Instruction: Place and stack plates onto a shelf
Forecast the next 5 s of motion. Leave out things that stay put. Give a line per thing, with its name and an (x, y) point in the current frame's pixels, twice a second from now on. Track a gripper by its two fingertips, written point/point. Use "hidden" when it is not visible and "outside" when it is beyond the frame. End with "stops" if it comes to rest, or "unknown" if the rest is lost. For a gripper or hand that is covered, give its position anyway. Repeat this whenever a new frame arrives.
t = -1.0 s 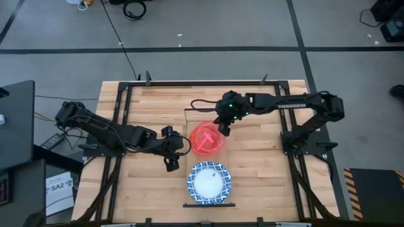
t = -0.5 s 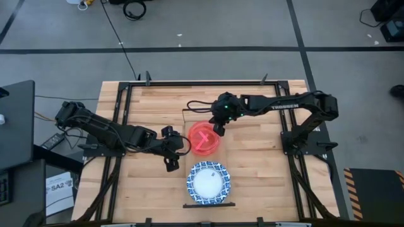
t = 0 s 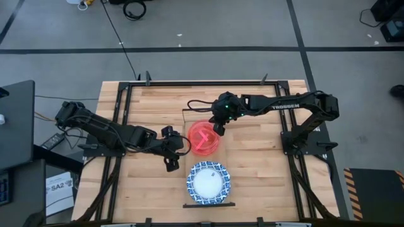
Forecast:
robot's left gripper: (183, 146)/(185, 154) (183, 146)/(185, 154) (183, 146)/(185, 154) (184, 146)/(186, 154) (184, 141)/(184, 149) (167, 128)/(167, 137) (155, 123)/(154, 132) (155, 128)/(154, 137) (148, 125)/(148, 134) (151, 126)/(152, 134) (156, 121)/(157, 129)
robot's right gripper: (209, 121)/(209, 121) (209, 124)/(209, 123) (209, 125)/(210, 122) (209, 125)/(210, 122) (219, 118)/(219, 118) (244, 114)/(244, 114) (258, 117)/(258, 117) (258, 124)/(258, 124) (264, 123)/(264, 123) (264, 126)/(264, 125) (256, 131)/(256, 130)

